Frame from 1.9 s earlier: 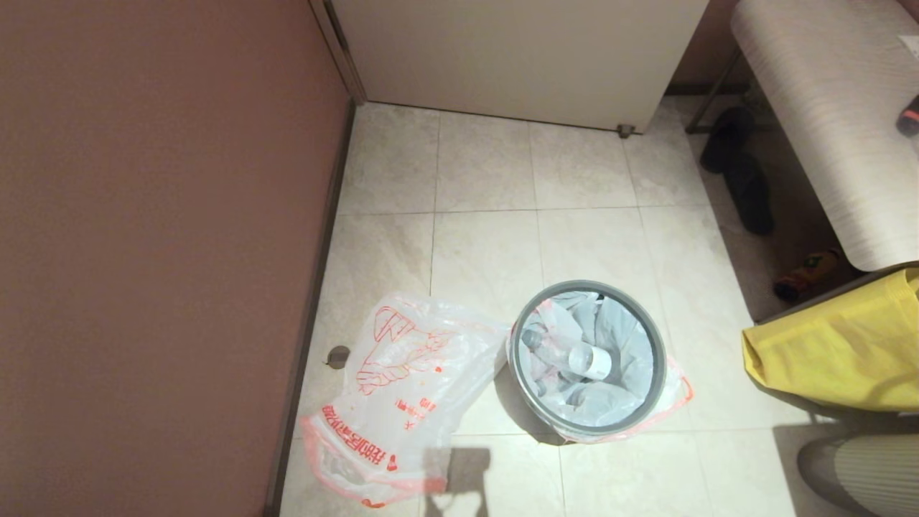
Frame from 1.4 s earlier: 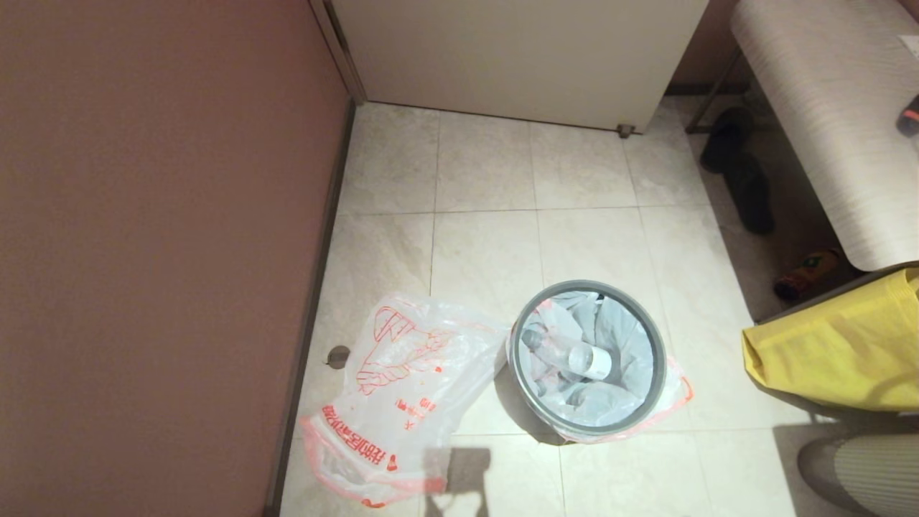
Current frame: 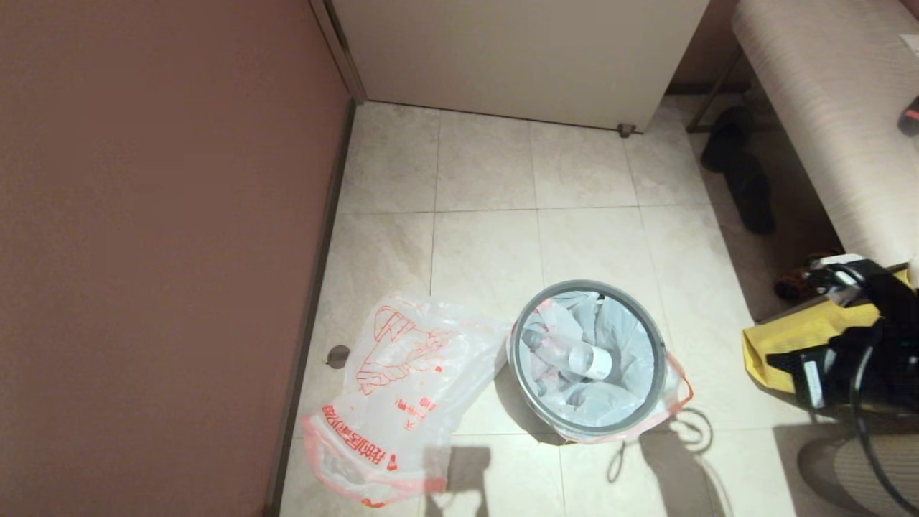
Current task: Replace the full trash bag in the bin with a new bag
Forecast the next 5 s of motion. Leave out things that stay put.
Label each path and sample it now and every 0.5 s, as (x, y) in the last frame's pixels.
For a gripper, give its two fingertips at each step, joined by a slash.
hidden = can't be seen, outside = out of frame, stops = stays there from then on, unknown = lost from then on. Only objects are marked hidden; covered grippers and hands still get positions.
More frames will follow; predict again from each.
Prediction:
gray bin rim ring: (587, 358) (587, 358) (587, 358) (586, 357) (585, 354) (589, 351) (598, 356) (603, 354) (609, 357) (622, 361) (645, 368)
full white trash bag: (592, 362) (592, 362) (592, 362) (591, 361) (589, 360) (594, 358) (602, 362) (606, 361) stops
black trash bin: (586, 360) (586, 360) (586, 360) (585, 360) (584, 358) (588, 357) (596, 360) (601, 360) stops
robot's right gripper: (771, 354)/(772, 353) (668, 354)/(671, 354) (634, 349)/(672, 344) (639, 340)/(668, 335) (656, 326)/(659, 325) (659, 326)/(662, 325) (670, 333)/(674, 332) (680, 331)/(683, 330) (684, 335)/(687, 334) (700, 328)/(704, 327) (727, 338)/(731, 337)

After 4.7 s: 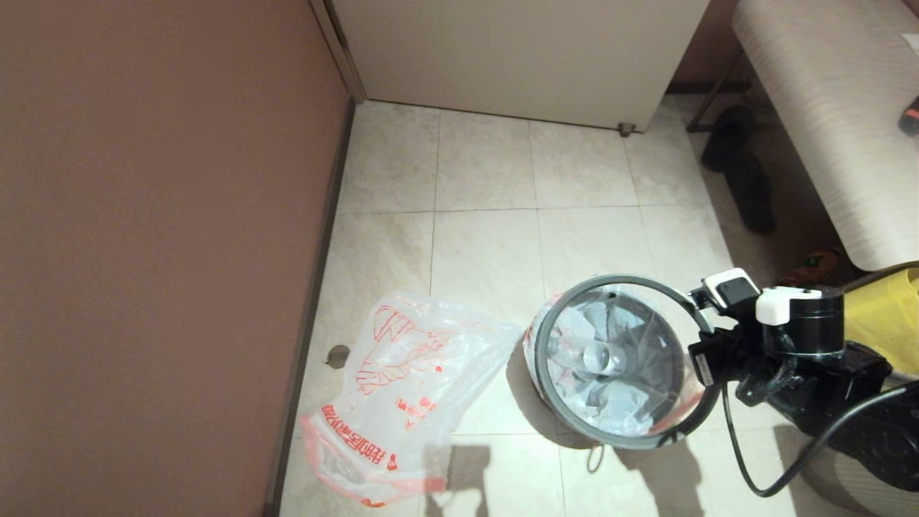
gray bin rim ring: (627, 362) (657, 370) (732, 355) (770, 327) (786, 317) (751, 380) (716, 438) (675, 466) (659, 466) stops
robot's right gripper: (708, 331)/(712, 329) (746, 343)/(751, 342) (833, 336)/(839, 335) (890, 300)/(896, 300) (882, 310)/(887, 310) (823, 357)/(828, 357) (775, 432)/(778, 432) (762, 449)/(781, 448) (748, 433)/(792, 431) (712, 391)/(739, 391) (741, 377)/(742, 377)

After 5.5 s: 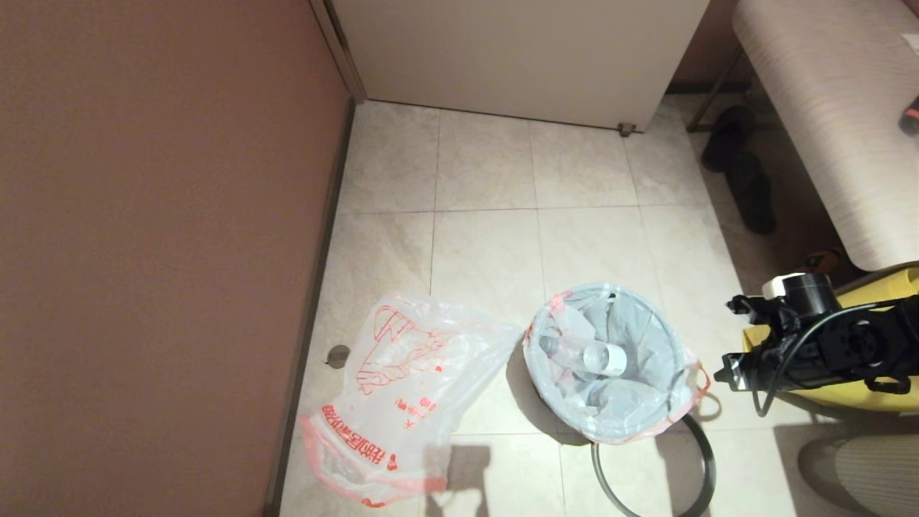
black trash bin: (605, 363) (605, 363) (605, 362) (605, 360) (606, 360) (607, 360) (609, 360) (608, 362) (617, 367) stops
robot's right gripper: (719, 377)/(751, 375) (700, 381)/(750, 379) (691, 378)/(745, 374) (690, 366)/(745, 357) (702, 356)/(732, 351) (715, 347)/(717, 347) (718, 332)/(720, 331) (693, 333)/(695, 333) (662, 355)/(663, 355) (597, 344)/(598, 344) (590, 326)/(591, 325)

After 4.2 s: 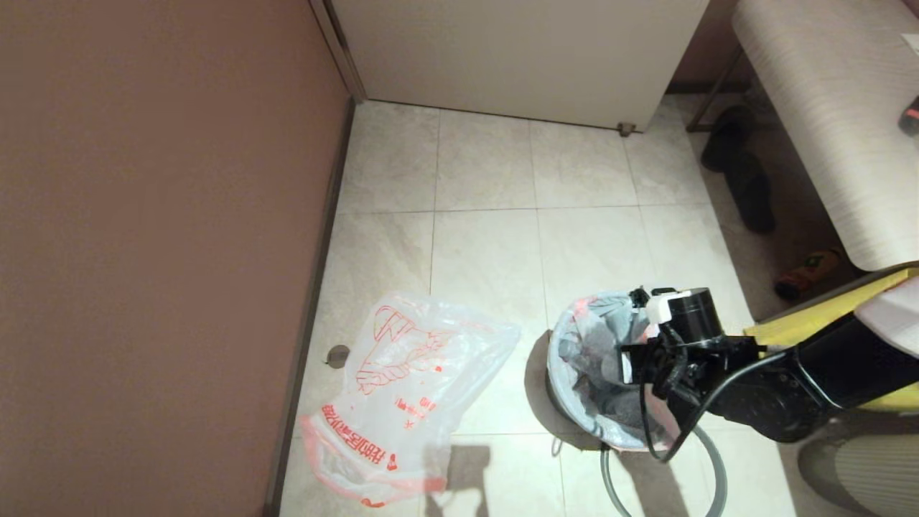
full white trash bag: (617, 369) (609, 364) (601, 360) (597, 351) (617, 325) (661, 275) (716, 218) (757, 176) (696, 212) (674, 206) (652, 208)
robot's right gripper: (636, 349)/(637, 349) (586, 342)/(587, 341) (599, 315)/(601, 315) (618, 280)/(619, 280) (665, 230)/(666, 230) (770, 132)/(772, 132) outside outside (804, 76)/(806, 76) (753, 130)/(762, 129) (726, 177)/(773, 171)

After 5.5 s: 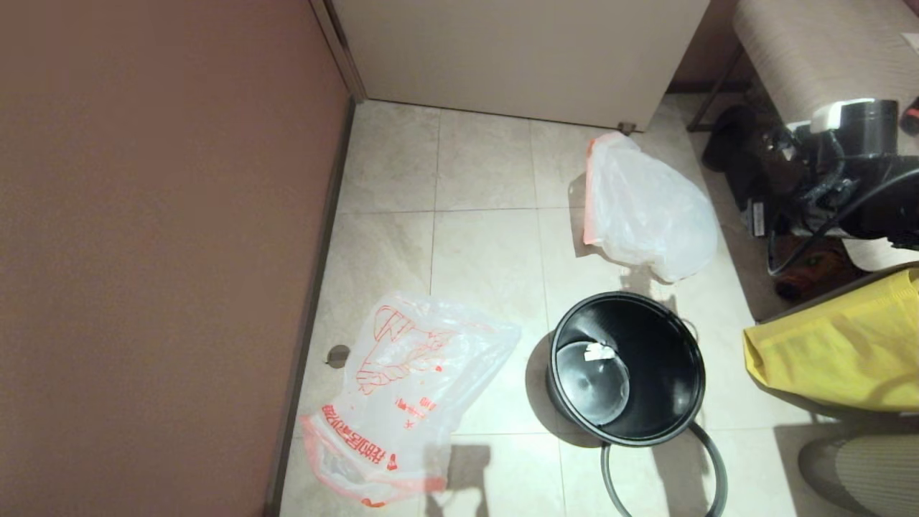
robot's left gripper: outside outside outside outside outside outside outside outside outside (157, 374)/(158, 375) (354, 276)/(355, 276)
robot's right gripper: (748, 214)/(801, 209) (803, 316)/(804, 316) (802, 388)/(804, 388) (908, 428)/(910, 429) outside outside outside stops

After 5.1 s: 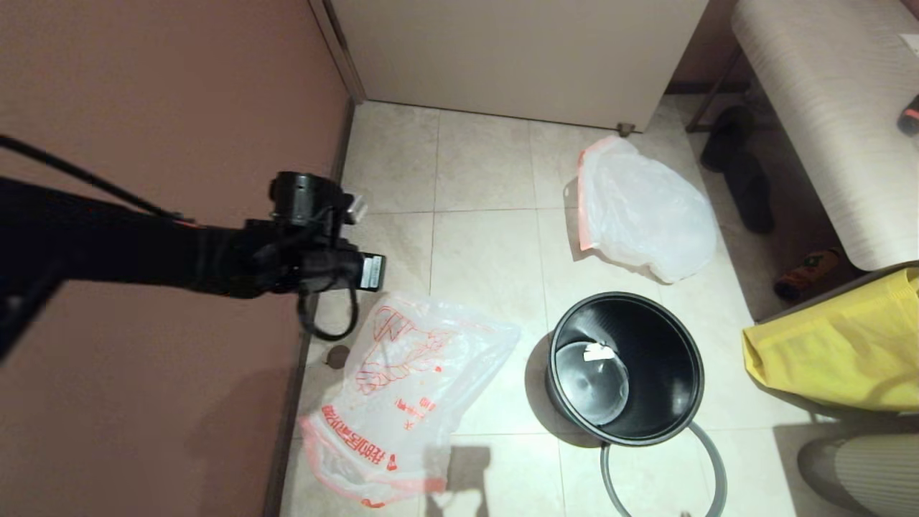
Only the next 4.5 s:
robot's left gripper: (370, 270)/(371, 270) (408, 325)/(418, 328) (393, 341)/(420, 351) (391, 349)/(424, 362) (382, 343)/(419, 357) (378, 342)/(415, 358) (382, 348)/(419, 364) (395, 343)/(432, 361) (398, 345)/(434, 364) (404, 352)/(423, 362)

